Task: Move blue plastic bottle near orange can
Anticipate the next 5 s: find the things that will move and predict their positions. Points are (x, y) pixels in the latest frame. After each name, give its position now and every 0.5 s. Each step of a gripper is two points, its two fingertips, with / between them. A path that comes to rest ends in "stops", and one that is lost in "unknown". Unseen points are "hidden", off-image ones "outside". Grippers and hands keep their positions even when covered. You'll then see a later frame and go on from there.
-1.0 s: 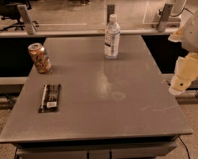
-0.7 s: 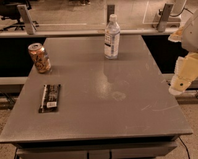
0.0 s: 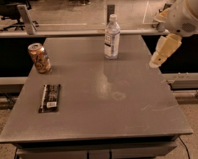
clear plastic bottle: (112, 39) (112, 39) (112, 39) (112, 38) (112, 38) (113, 38) (113, 38) (112, 38) (109, 37) (97, 26) (84, 21)
robot gripper with yellow fingers: (152, 65)/(155, 19) (133, 47)/(144, 6) (118, 39)/(134, 7) (109, 35)/(127, 12) (108, 33)/(120, 17) (106, 31)/(114, 23) (106, 31)/(111, 24) (105, 31)/(111, 24) (101, 30)/(107, 23) (90, 20)/(95, 13) (76, 14)/(82, 8)

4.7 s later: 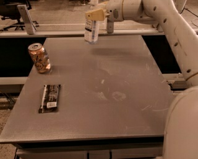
clear plastic bottle: (93, 22) (80, 21) (70, 26) (63, 33) (60, 38) (56, 42) (54, 45) (52, 47) stops
robot gripper with yellow fingers: (85, 16)/(91, 9) (72, 14)/(78, 7) (62, 19)/(68, 11) (54, 25)/(60, 18) (49, 32)/(56, 24) (46, 36)/(52, 28) (44, 40)/(50, 30) (41, 44)/(48, 32) (46, 48)/(50, 28) (56, 52)/(59, 22) (65, 52)/(71, 21)

